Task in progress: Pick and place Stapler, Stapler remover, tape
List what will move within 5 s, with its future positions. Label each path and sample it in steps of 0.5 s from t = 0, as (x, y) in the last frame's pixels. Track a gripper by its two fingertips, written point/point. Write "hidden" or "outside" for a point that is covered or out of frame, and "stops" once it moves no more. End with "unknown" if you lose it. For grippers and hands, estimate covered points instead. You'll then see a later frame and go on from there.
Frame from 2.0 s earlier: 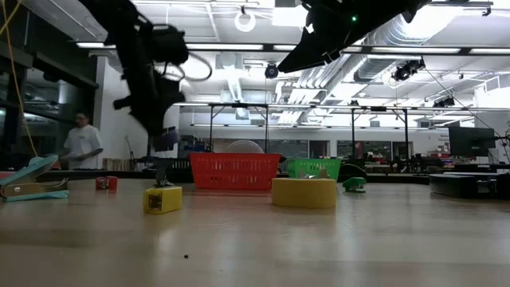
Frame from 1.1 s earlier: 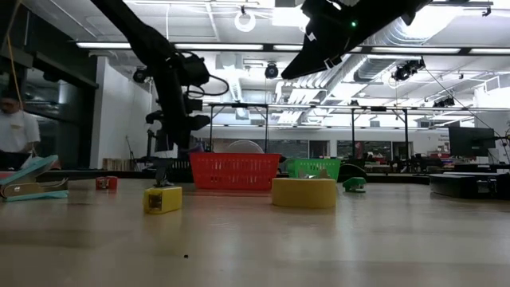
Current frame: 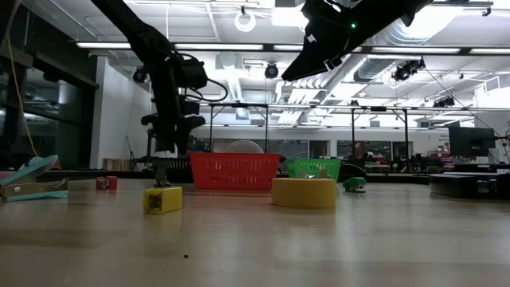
red tape roll: (5, 180) (5, 180) (5, 180) (5, 180) (5, 180) (5, 180) (5, 180) (43, 169) (108, 151) (172, 132) (186, 137)
robot's left gripper: (171, 152)/(180, 154) (145, 138)/(153, 138) (86, 150)/(96, 153) (36, 151)/(50, 152) outside/(2, 149) outside outside (1, 178)/(2, 179) (103, 120)/(104, 121) (186, 121)/(187, 121) (205, 141)/(206, 140)
robot's right gripper: (283, 78)/(287, 79) (286, 82)/(289, 83) (287, 84)/(290, 85) (288, 85)/(291, 87) (288, 85)/(291, 87) (292, 89)/(294, 92) (295, 86)/(295, 90) (297, 86)/(297, 91) stops

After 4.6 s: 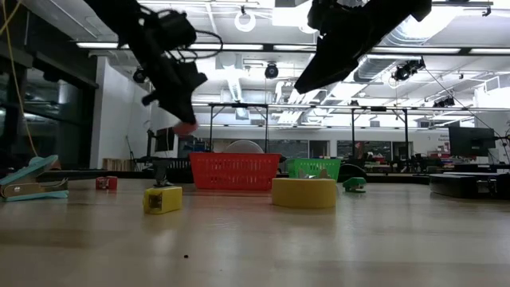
red tape roll: (185, 128) (186, 139) (186, 149) (185, 148) (187, 149) (188, 154) stops
robot's left gripper: (193, 126)/(194, 126) (204, 143)/(205, 143) (190, 146)/(191, 146) (190, 140)/(191, 140) (193, 151)/(193, 151) (191, 153)/(192, 153) (190, 153)/(193, 153) (186, 149)/(193, 149) (188, 133)/(193, 133) (179, 129)/(184, 131) (174, 117)/(180, 118)
robot's right gripper: (296, 87)/(298, 92) (297, 88)/(299, 92) (297, 88)/(299, 92) (296, 88)/(299, 92) (296, 89)/(300, 93) (297, 89)/(300, 93) (297, 89)/(300, 93) (298, 87)/(300, 94) (328, 65)/(313, 79) (322, 121)/(303, 129) (318, 183)/(300, 183)

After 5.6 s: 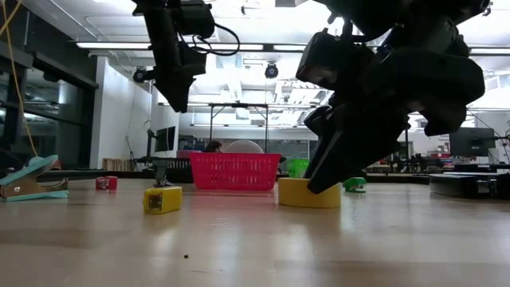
yellow tape roll: (309, 193) (296, 149) (280, 56) (280, 19) (281, 2) hidden hidden hidden hidden (215, 91) (198, 119)
robot's left gripper: (177, 112)/(183, 113) (187, 111)/(192, 111) (243, 78)/(244, 72) (273, 22)/(268, 15) (274, 11)/(269, 4) outside outside outside (276, 33)/(276, 33) (211, 90)/(211, 90) (192, 121)/(192, 121)
robot's right gripper: (317, 190)/(310, 189) (297, 146)/(295, 147) (280, 38)/(280, 38) outside outside outside outside outside (278, 1)/(283, 3) (290, 42)/(297, 43) (291, 50)/(297, 52)

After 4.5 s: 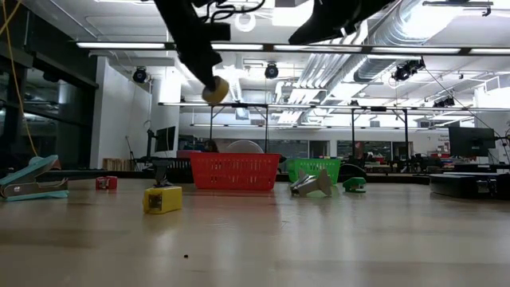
yellow tape roll: (215, 91) (198, 119) (181, 147) (179, 148) (180, 148) (180, 150) (178, 156) stops
robot's left gripper: (211, 90)/(211, 90) (192, 121)/(192, 121) (174, 144)/(175, 145) (170, 147)/(171, 148) (171, 148)/(172, 149) (169, 147)/(174, 150) (169, 143)/(175, 147) (159, 122)/(163, 128) (147, 115)/(152, 122) (101, 124)/(109, 129) (111, 150)/(121, 150)
robot's right gripper: (290, 42)/(297, 43) (291, 50)/(297, 52) (292, 52)/(298, 54) (292, 53)/(298, 54) (291, 52)/(297, 54) (291, 52)/(297, 54) (294, 56)/(299, 58) (307, 74)/(313, 73) (319, 86)/(325, 85) stops

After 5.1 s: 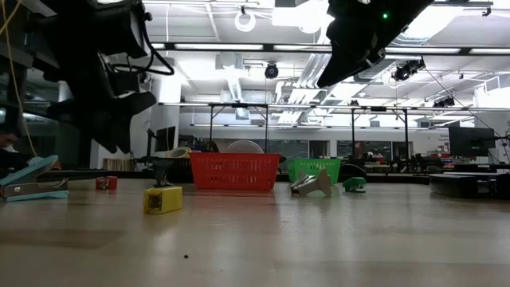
black staple remover: (163, 175) (163, 175) (163, 175) (163, 175) (163, 175) (162, 175) (167, 165) (181, 140) (195, 115) (206, 91) (214, 71)
robot's left gripper: (117, 150)/(127, 151) (132, 160)/(142, 159) (141, 169)/(152, 168) (149, 168)/(173, 165) (152, 179)/(173, 178) (154, 186)/(166, 186) (156, 188)/(158, 189) (153, 168)/(153, 168) (182, 134)/(182, 133) (212, 96)/(212, 93) (217, 81)/(216, 78)
robot's right gripper: (319, 86)/(326, 85) (319, 86)/(327, 85) (321, 88)/(328, 87) (321, 88)/(328, 88) (321, 88)/(328, 88) (321, 89)/(329, 88) (319, 90)/(324, 90) (284, 106)/(281, 103) (249, 80)/(243, 81) (243, 62)/(234, 60) (240, 66)/(232, 52)

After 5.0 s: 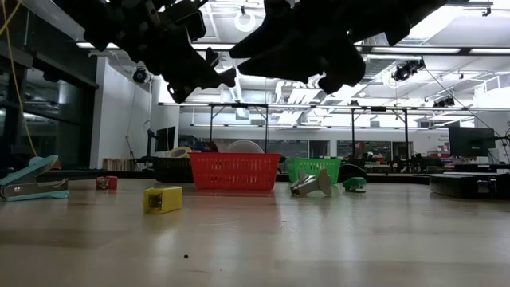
black staple remover: (214, 71) (219, 60) (222, 51) (223, 60) (224, 62) (224, 62) (225, 58) (225, 57) (226, 61) (227, 65) (238, 78)
robot's left gripper: (217, 81)/(216, 78) (221, 69)/(220, 66) (226, 60)/(225, 57) (228, 70)/(227, 67) (229, 71)/(228, 69) (230, 63)/(229, 60) (230, 57)/(229, 53) (230, 53)/(229, 49) (232, 60)/(232, 52) (233, 63)/(233, 56) (234, 75)/(234, 49)
robot's right gripper: (240, 66)/(232, 52) (237, 64)/(231, 49) (235, 58)/(229, 44) (236, 63)/(233, 48) (237, 64)/(235, 55) (238, 65)/(238, 63) (239, 66)/(237, 62) (238, 65)/(238, 65) (239, 68)/(239, 68) (240, 70)/(240, 70) (243, 75)/(243, 75)

